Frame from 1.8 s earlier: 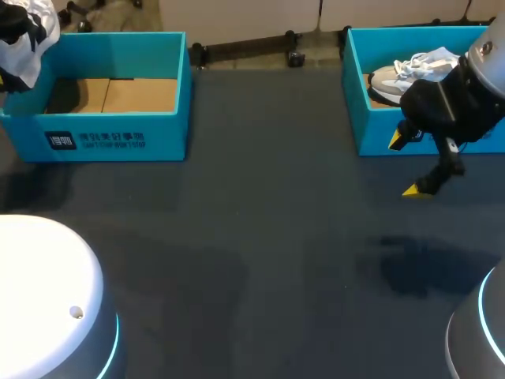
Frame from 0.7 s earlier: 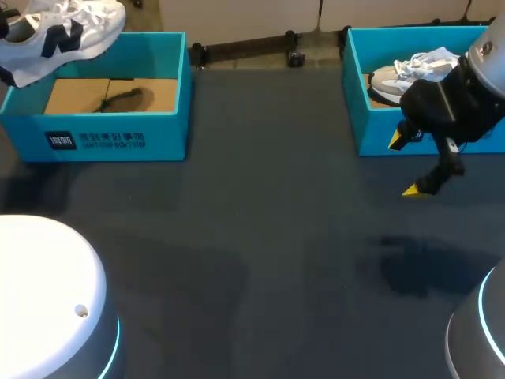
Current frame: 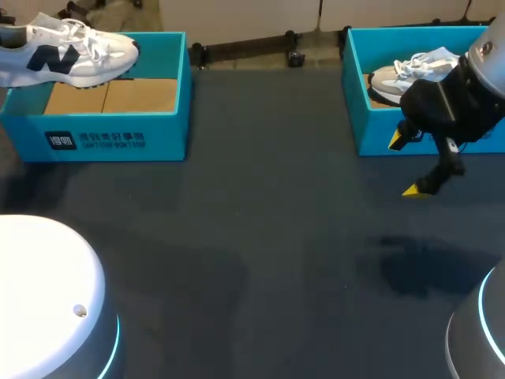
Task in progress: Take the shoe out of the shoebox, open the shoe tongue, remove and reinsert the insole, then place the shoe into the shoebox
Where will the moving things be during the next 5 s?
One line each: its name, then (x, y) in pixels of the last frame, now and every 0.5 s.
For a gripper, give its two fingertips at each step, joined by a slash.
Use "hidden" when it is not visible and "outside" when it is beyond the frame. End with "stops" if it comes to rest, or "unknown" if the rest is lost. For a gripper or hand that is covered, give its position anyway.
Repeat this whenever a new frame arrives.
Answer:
white sneaker with black logo: (63, 55) (70, 62) (82, 63) (93, 67) (103, 81) (105, 91) (101, 98) (100, 104) (100, 109) (101, 113) (101, 115)
robot's left gripper: outside (3, 62)/outside (22, 65)/(13, 64) (35, 70)/(27, 69) (46, 83)/(38, 82) (49, 93)/(41, 92) (43, 104)/(35, 103) (42, 110)/(34, 110) (43, 118)/(35, 118) (45, 125)/(38, 125) (49, 125)/(38, 124)

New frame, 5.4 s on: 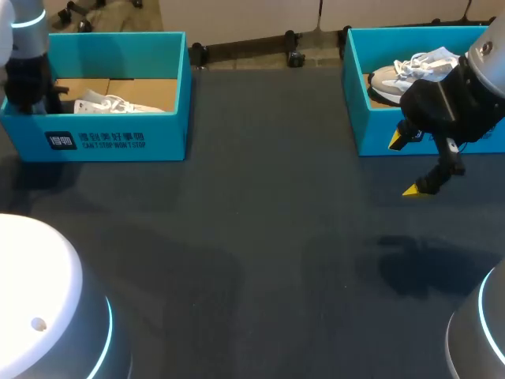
robot's left gripper: (54, 121)/(33, 119) (62, 113)/(27, 110) (54, 99)/(17, 96) (45, 83)/(7, 80) (34, 74)/outside (26, 75)/outside (25, 77)/outside (30, 81)/outside (27, 86)/outside stops
robot's right gripper: (408, 195)/(395, 153) (408, 195)/(395, 153) (408, 195)/(395, 153) (427, 175)/(417, 134) (447, 141)/(441, 105) (450, 114)/(456, 83) (446, 106)/(463, 77) (454, 100)/(481, 77) (461, 71)/(501, 61) (457, 45)/(499, 43) (465, 38)/outside

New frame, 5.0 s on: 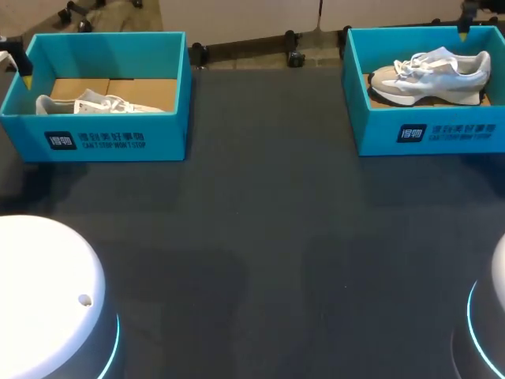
robot's right gripper: (465, 38)/outside (471, 41)/outside (467, 49)/(503, 50) (468, 56)/(503, 56) (467, 57)/(502, 57) (468, 55)/(503, 56) (478, 59)/(498, 60) (477, 67)/(494, 67) (475, 71)/(492, 70) (475, 77)/(491, 76) (483, 78)/(488, 77)

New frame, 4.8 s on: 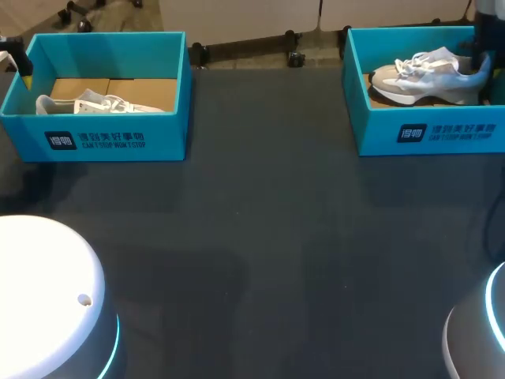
white and beige sneaker: (431, 77) (429, 73) (436, 57) (439, 39) (437, 22) (437, 19) (431, 21) (412, 35) (387, 55) (361, 75) (335, 103)
robot's right gripper: (478, 78)/(491, 77) (483, 76)/(488, 76) (493, 58)/(498, 57) (499, 38)/(503, 37) (502, 19)/outside (503, 17)/outside (494, 20)/(500, 19) (482, 33)/(488, 32) (463, 48)/(469, 47) (436, 73)/(442, 72) (416, 103)/(422, 102)

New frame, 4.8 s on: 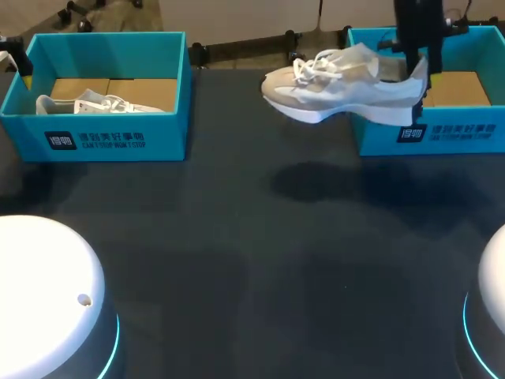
white and beige sneaker: (346, 87) (318, 127) (290, 167) (281, 198) (279, 214) (278, 223) (277, 231) (278, 237) stops
robot's right gripper: (422, 90)/(428, 89) (402, 128)/(408, 127) (376, 169)/(382, 168) (367, 196)/(373, 196) (360, 207)/(366, 206) (351, 221)/(357, 221) (352, 230)/(357, 230) (346, 237)/(358, 236) (325, 232)/(367, 225) (328, 212)/(370, 195) (338, 203)/(371, 173)

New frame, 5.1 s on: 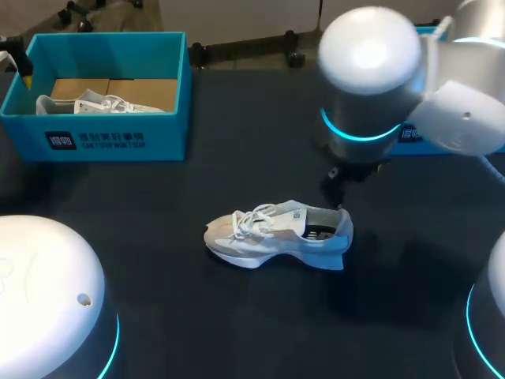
robot's right gripper: (340, 202)/(371, 170) (354, 213)/(365, 173) (357, 214)/(365, 176) (363, 221)/(365, 182) (381, 231)/(378, 191) (387, 230)/(381, 191) (391, 239)/(384, 198) (388, 249)/(381, 209) (384, 249)/(378, 210) (381, 247)/(379, 208) (373, 256)/(375, 219)

